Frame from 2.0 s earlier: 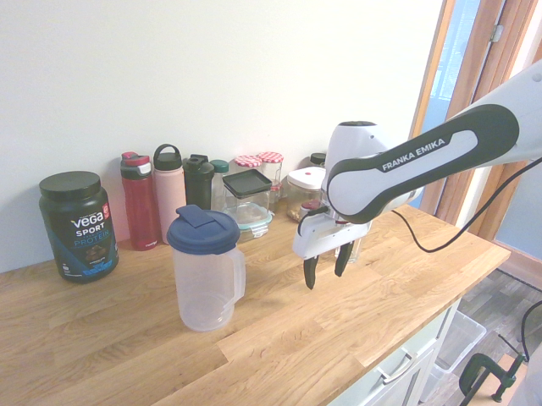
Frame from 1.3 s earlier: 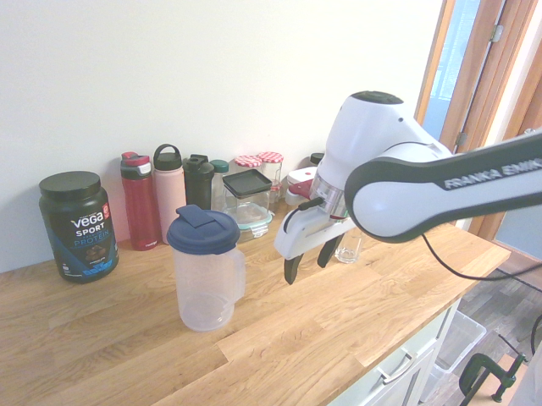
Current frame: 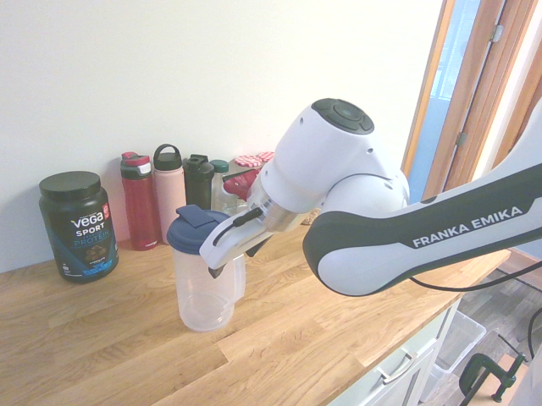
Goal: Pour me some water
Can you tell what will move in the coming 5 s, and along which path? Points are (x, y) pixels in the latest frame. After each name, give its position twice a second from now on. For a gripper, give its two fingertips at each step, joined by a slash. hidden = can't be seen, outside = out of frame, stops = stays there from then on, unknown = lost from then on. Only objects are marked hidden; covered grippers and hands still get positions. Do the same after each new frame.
clear pitcher with blue lid: (206, 268) (205, 268) (203, 266) (207, 262) (256, 261) (341, 266) (409, 265) (445, 245) (431, 217) (429, 208) (416, 212)
robot gripper: (213, 278)/(250, 256) (213, 278)/(241, 260) (221, 274)/(233, 266) (230, 270)/(238, 265) (280, 265)/(287, 260) (368, 262)/(375, 257) (438, 254)/(445, 250) (473, 230)/(478, 226) (454, 195)/(459, 191) (437, 181)/(442, 177) (419, 185)/(424, 181)

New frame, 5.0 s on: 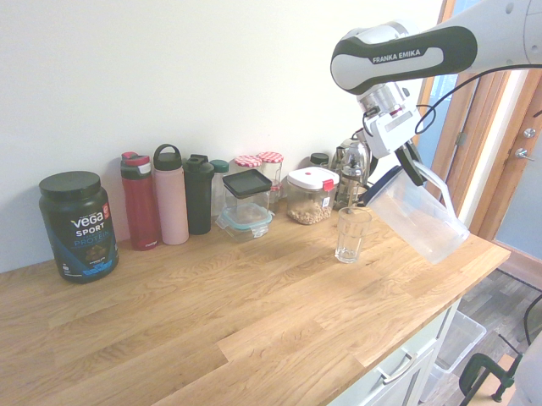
clear pitcher with blue lid: (416, 212) (395, 219) (394, 217) (396, 214) (401, 216) (397, 220) (374, 229) (312, 238) (243, 257) (220, 258) (224, 257)
robot gripper: (419, 185)/(424, 181) (402, 192)/(407, 187) (404, 191)/(409, 187) (415, 193)/(420, 189) (426, 206)/(431, 202) (426, 217)/(431, 214) (403, 227)/(409, 223) (340, 243)/(346, 238) (269, 264)/(276, 258) (243, 264)/(252, 259) (246, 263)/(255, 257)

